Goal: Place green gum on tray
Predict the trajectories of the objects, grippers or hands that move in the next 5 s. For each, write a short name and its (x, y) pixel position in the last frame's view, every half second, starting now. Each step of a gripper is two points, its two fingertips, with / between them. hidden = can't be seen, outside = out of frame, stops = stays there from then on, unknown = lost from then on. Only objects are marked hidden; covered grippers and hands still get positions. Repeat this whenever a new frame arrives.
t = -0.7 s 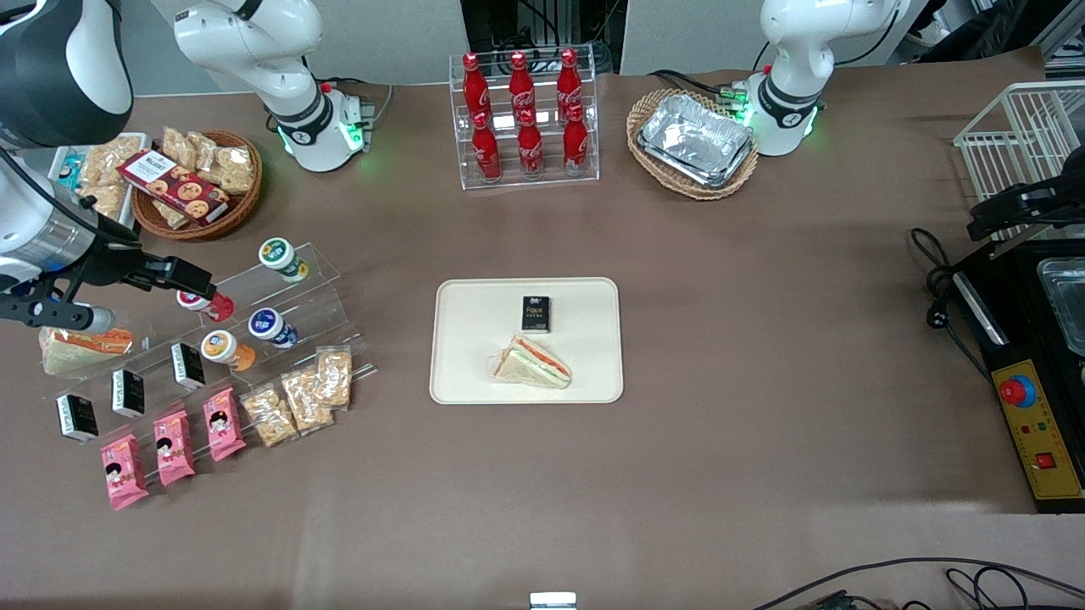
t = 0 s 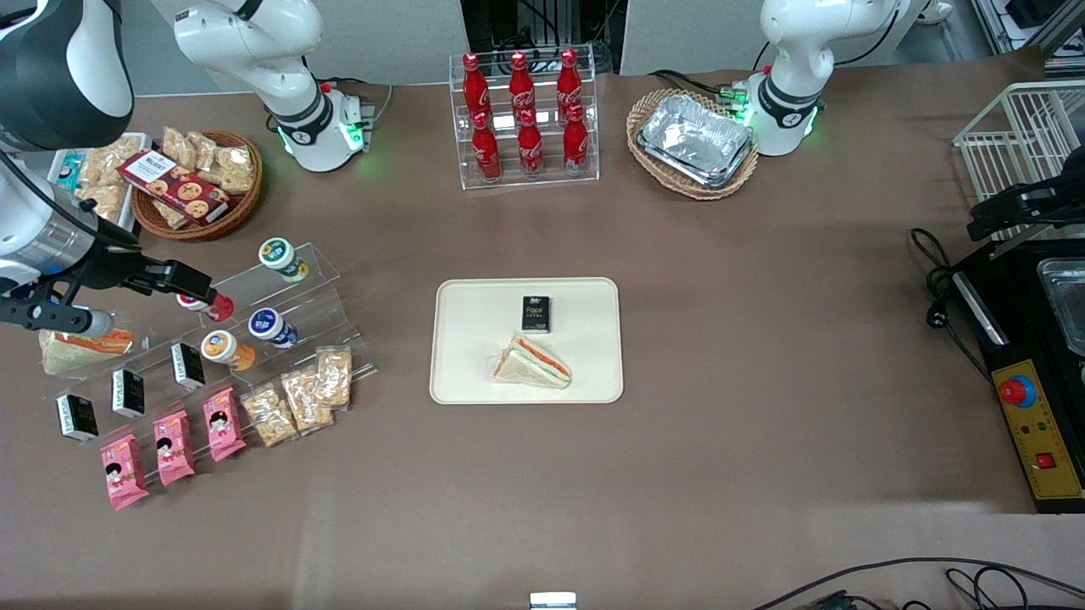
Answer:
gripper: (158, 290)/(214, 298) (171, 263)/(225, 269) (195, 220)/(246, 223) (215, 234)/(264, 237) (230, 245)/(277, 246) (244, 252)/(290, 252) (254, 253)/(300, 252) (262, 257)/(302, 256) (270, 258)/(298, 258) (239, 247)/(269, 245) (279, 220)/(311, 221)

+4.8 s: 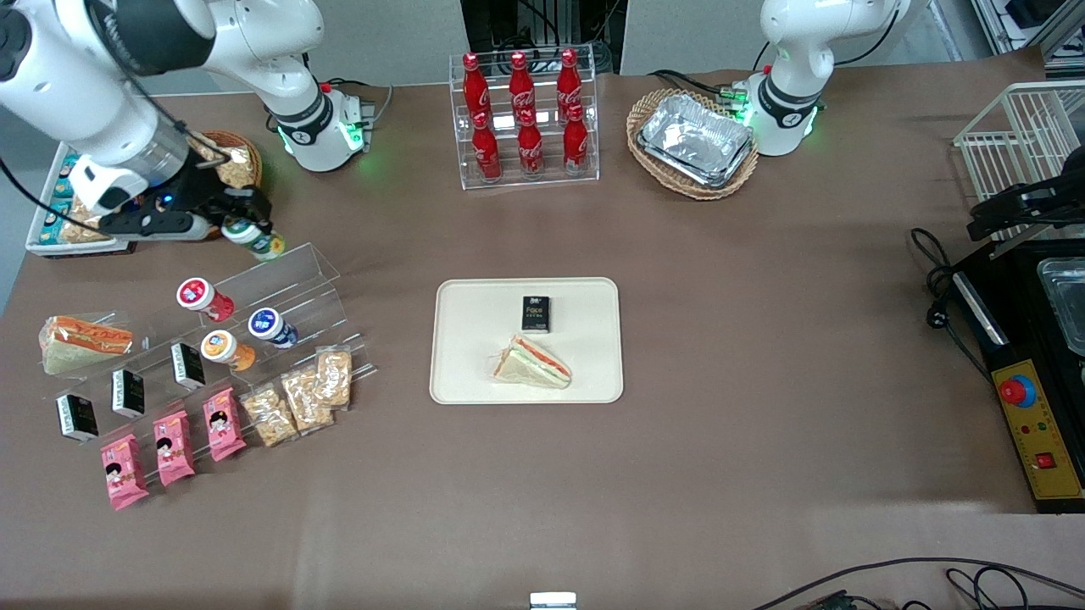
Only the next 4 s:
green-lidded gum bottle: (254, 237) (330, 259) (406, 282) (441, 298) (454, 302) stops
gripper: (238, 231)/(270, 230) (345, 219)/(376, 223) (408, 268)/(436, 273) (429, 296)/(456, 301) (449, 299)/(475, 304) (444, 298)/(480, 305) (412, 294)/(455, 305) (303, 295)/(350, 304) (194, 302)/(243, 309)

